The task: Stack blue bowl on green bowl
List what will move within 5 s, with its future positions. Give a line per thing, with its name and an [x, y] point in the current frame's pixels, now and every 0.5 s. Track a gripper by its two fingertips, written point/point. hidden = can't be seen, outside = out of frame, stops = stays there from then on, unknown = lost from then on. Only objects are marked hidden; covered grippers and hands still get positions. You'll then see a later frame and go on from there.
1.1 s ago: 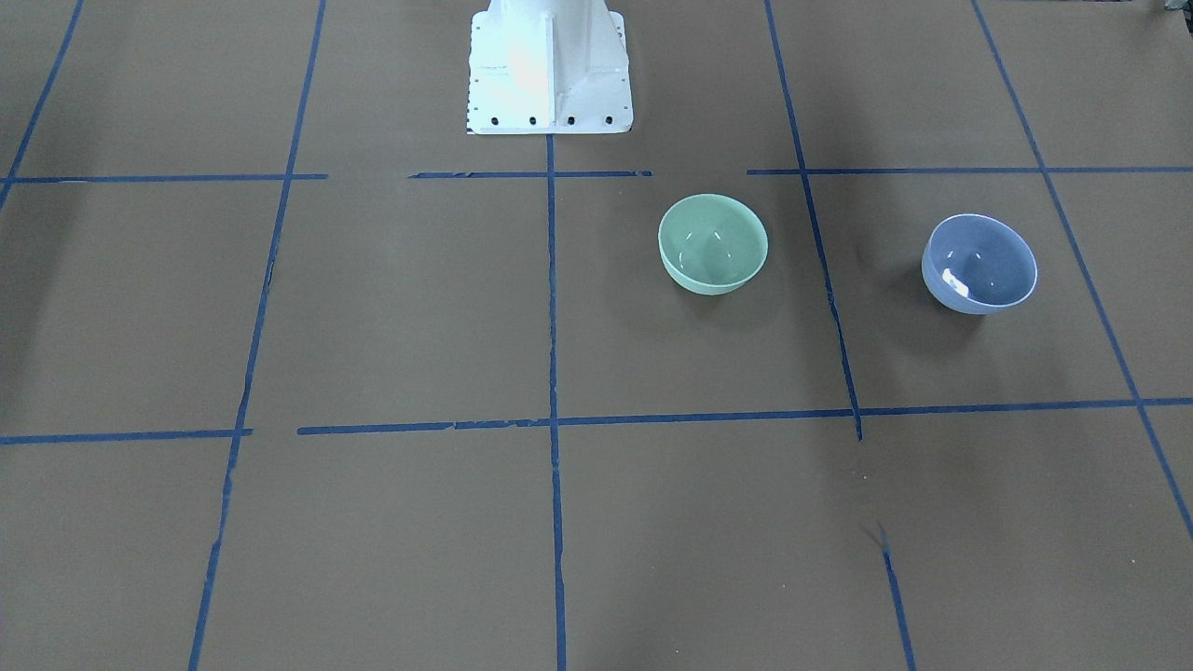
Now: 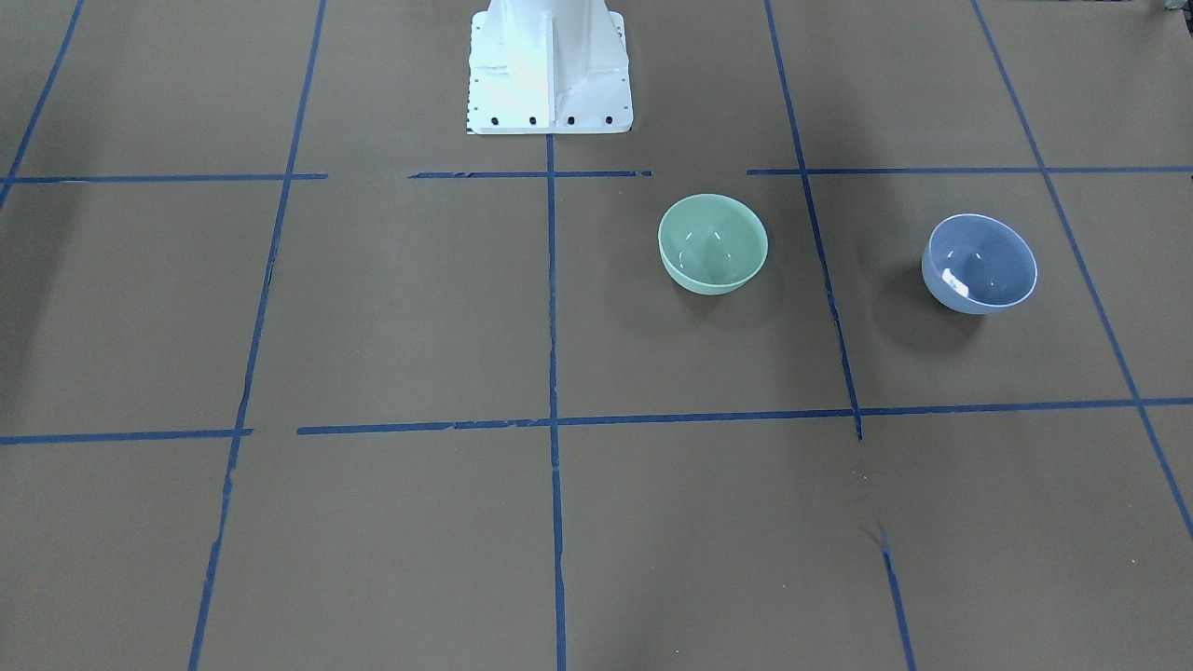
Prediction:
blue bowl: [979, 263] [979, 263] [979, 263] [974, 260] [944, 244] [892, 217] [836, 203] [770, 215] [714, 226] stops
robot's left gripper: outside/[1182, 189] [1151, 230]/[1084, 219] [1073, 243]/[1015, 242] [1038, 251]/[1003, 251] [1015, 251]/[1013, 251] [982, 213]/[979, 213] [863, 178]/[860, 179] [769, 188]/[766, 188] [762, 208]/[760, 209] [758, 222]/[755, 223] [763, 224]/[755, 227]

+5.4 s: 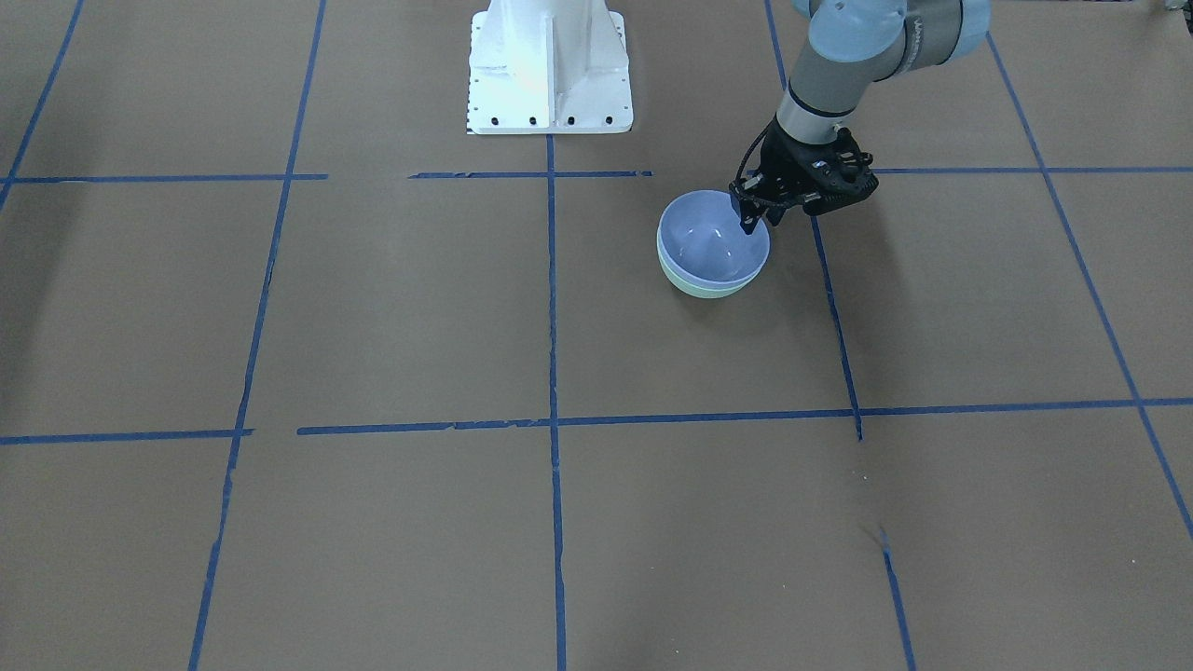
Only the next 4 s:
robot's left gripper: [781, 208]/[741, 218] [920, 222]/[853, 216] outside/[1123, 222] outside outside stops

